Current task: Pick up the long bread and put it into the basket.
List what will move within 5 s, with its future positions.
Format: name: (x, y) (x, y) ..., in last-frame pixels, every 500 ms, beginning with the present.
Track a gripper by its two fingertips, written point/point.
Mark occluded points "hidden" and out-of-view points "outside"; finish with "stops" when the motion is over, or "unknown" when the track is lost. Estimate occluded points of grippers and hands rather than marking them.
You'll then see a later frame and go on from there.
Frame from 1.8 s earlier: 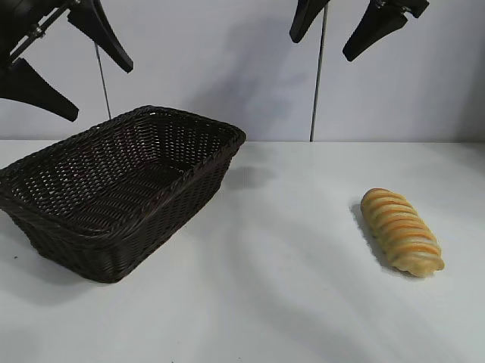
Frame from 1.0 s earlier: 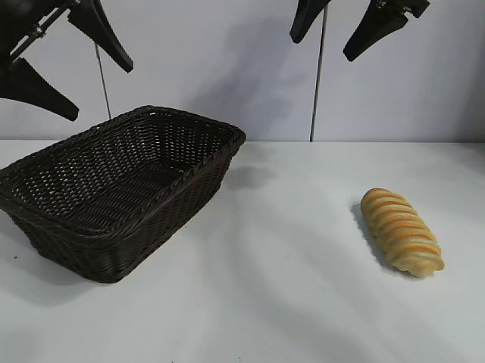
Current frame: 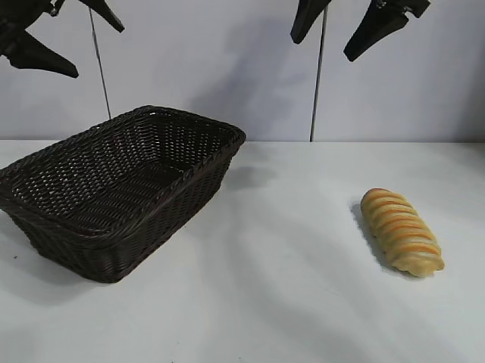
dark wicker basket: (119, 191) (119, 191) (119, 191) (119, 191) (119, 191) (123, 191) (128, 191) (141, 193) (143, 167) (143, 136) (152, 163)
left gripper: (77, 76)/(123, 30) (32, 98)/(93, 58) (0, 132)/(43, 109) (0, 171)/(28, 150) (0, 208)/(42, 182) (16, 224)/(45, 200) (32, 240)/(48, 217) (43, 242)/(56, 225) (36, 212)/(50, 197) (34, 169)/(48, 156) (51, 179)/(64, 170)

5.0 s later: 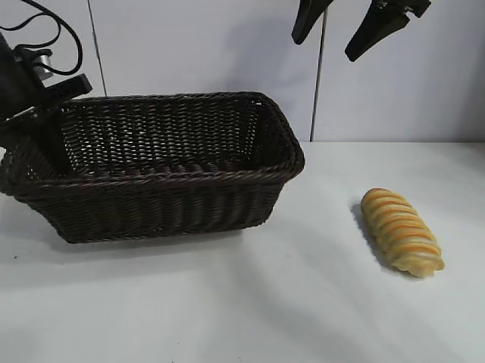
dark wicker basket: (152, 167) (178, 204) (183, 205) stops
left gripper: (53, 181)/(66, 173) (85, 203)/(98, 198) (91, 208)/(104, 203) (68, 198)/(118, 196) (41, 158)/(99, 147) (16, 118)/(77, 98) (50, 129)/(109, 95) (83, 140)/(138, 98) (93, 133)/(147, 90) stops
right gripper: (297, 43)/(350, 61) (296, 43)/(350, 61) (296, 43)/(350, 61) (296, 43)/(349, 61) (296, 43)/(349, 61) (296, 43)/(349, 61) (296, 43)/(349, 61) (296, 43)/(349, 61) (296, 43)/(349, 61) (325, 53)/(381, 60) (357, 94)/(415, 93)

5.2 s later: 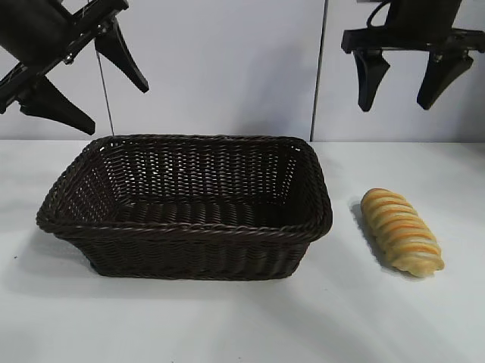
long striped bread: (402, 232) (402, 232) (402, 232) (401, 232) (407, 222) (418, 160) (401, 111) (365, 114) (285, 114) (243, 148) (234, 172)
right gripper: (365, 111)/(424, 109) (375, 178)/(437, 176) (377, 212)/(439, 209) (378, 236)/(431, 232) (395, 224)/(419, 217) (404, 164)/(432, 156) (388, 114)/(415, 106) (352, 117)/(380, 108) (273, 121)/(300, 110) (232, 155)/(258, 144) (220, 178)/(253, 165)

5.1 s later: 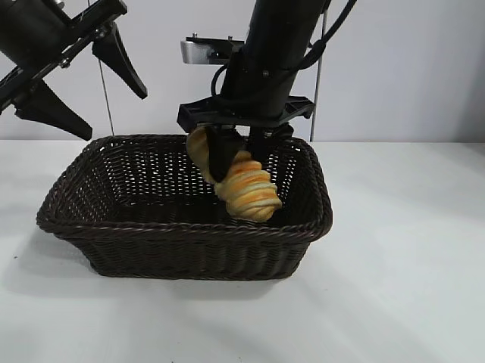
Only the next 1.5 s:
long striped bread: (233, 175) (235, 202) (239, 203) (239, 203)
right gripper: (218, 181)/(253, 167) (206, 163)/(257, 152) (218, 124)/(272, 119) (248, 85)/(301, 88)

